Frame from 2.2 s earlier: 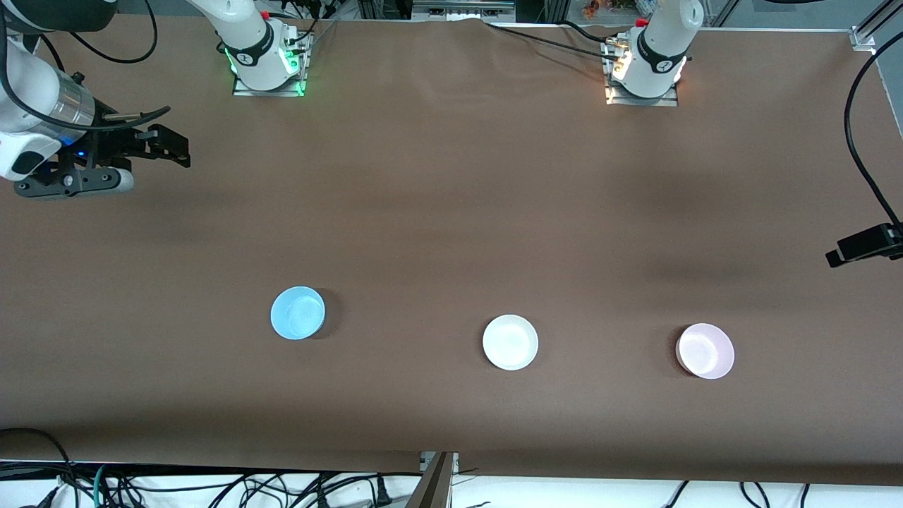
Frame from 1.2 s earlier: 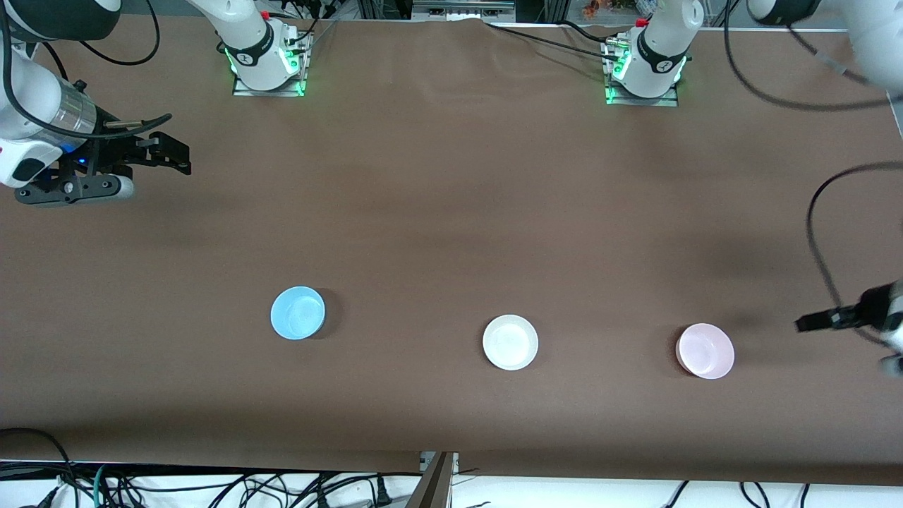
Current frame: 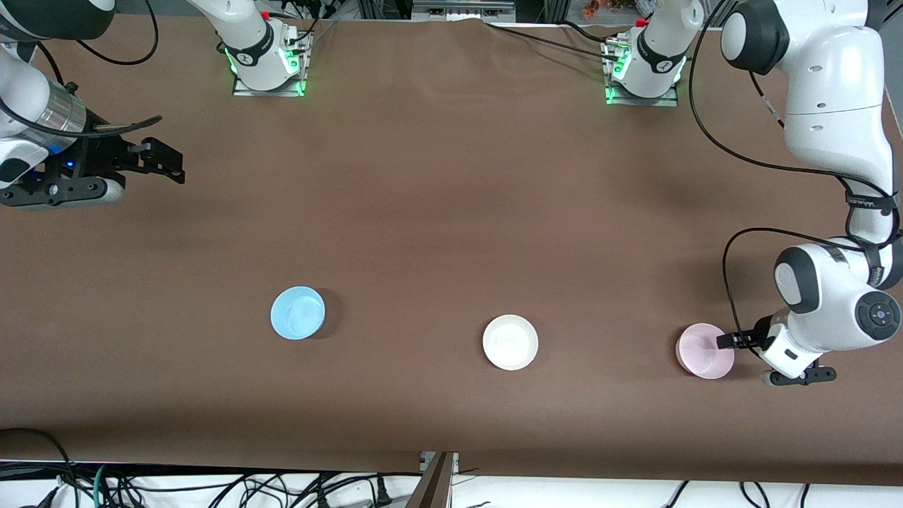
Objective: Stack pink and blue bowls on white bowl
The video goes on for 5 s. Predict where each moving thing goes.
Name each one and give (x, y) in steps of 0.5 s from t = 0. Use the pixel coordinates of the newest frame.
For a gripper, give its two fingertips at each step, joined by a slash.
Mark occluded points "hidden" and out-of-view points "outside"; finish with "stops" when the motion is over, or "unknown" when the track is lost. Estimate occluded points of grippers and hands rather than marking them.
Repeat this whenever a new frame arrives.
pink bowl: (705, 351) (709, 348) (669, 349) (621, 351) (571, 351) (531, 350) (515, 350) (511, 346) stops
robot's left gripper: (721, 345)/(754, 341) (723, 342)/(736, 341) (729, 346)/(731, 346) (674, 354)/(675, 354) (586, 337)/(587, 337) (546, 336)/(547, 335) (528, 335)/(529, 334) (527, 333)/(528, 332) (527, 329)/(528, 328) (523, 330)/(531, 323) (533, 346)/(549, 330)
robot's right gripper: (126, 183)/(180, 179) (126, 184)/(180, 179) (126, 184)/(180, 179) (126, 185)/(180, 181) (125, 187)/(180, 182) (129, 193)/(182, 188) (129, 194)/(183, 190) (128, 196)/(182, 191) (128, 197)/(182, 192) (127, 199)/(181, 194) (133, 206)/(186, 202)

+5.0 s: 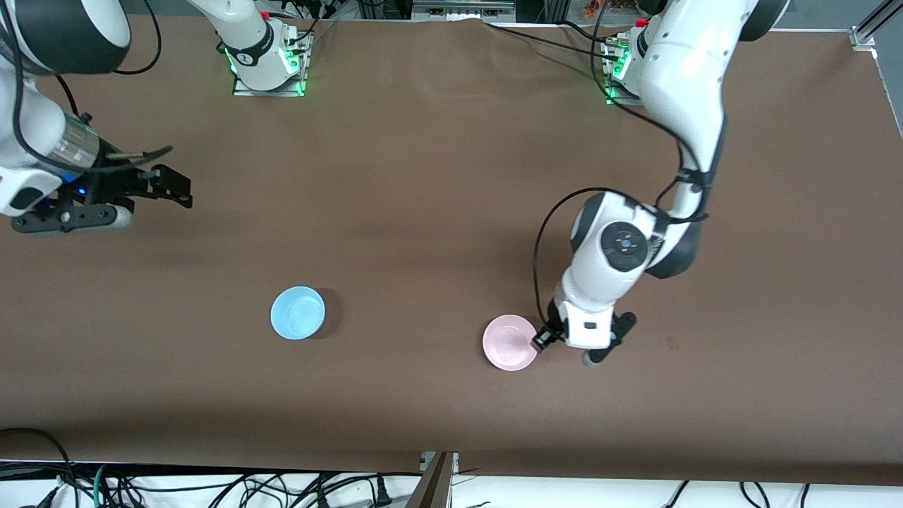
blue bowl: (298, 313) (298, 313) (298, 313) (298, 313) (298, 313) (322, 315) (384, 321) (465, 340) (506, 340) stops
robot's left gripper: (536, 346)/(552, 331) (688, 308)/(709, 291) (805, 239)/(844, 230) (783, 191)/(828, 185) (786, 164)/(841, 160) (765, 175)/(819, 176) (778, 178)/(835, 181) (780, 187)/(836, 189) (779, 187)/(835, 189) (773, 199)/(829, 201) (763, 218)/(817, 220)
robot's right gripper: (134, 207)/(187, 203) (172, 247)/(219, 243) (230, 295)/(270, 292) (253, 309)/(289, 308) (268, 313)/(283, 312) (296, 313)/(297, 313) (360, 308)/(361, 309) (454, 327)/(455, 327) (492, 329)/(492, 329) stops

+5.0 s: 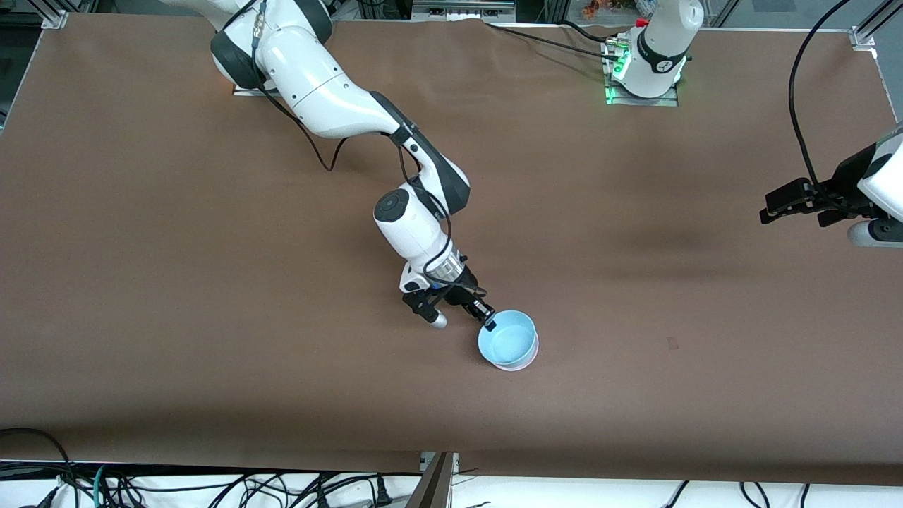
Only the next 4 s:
robot's right gripper: (491, 328)/(491, 328) (490, 328)/(491, 328) (489, 328)/(490, 328) (488, 328)/(488, 328) (486, 325)/(487, 326) (484, 323)/(488, 325) (479, 318)/(490, 323) (457, 310)/(487, 326) (325, 282)/(369, 290)

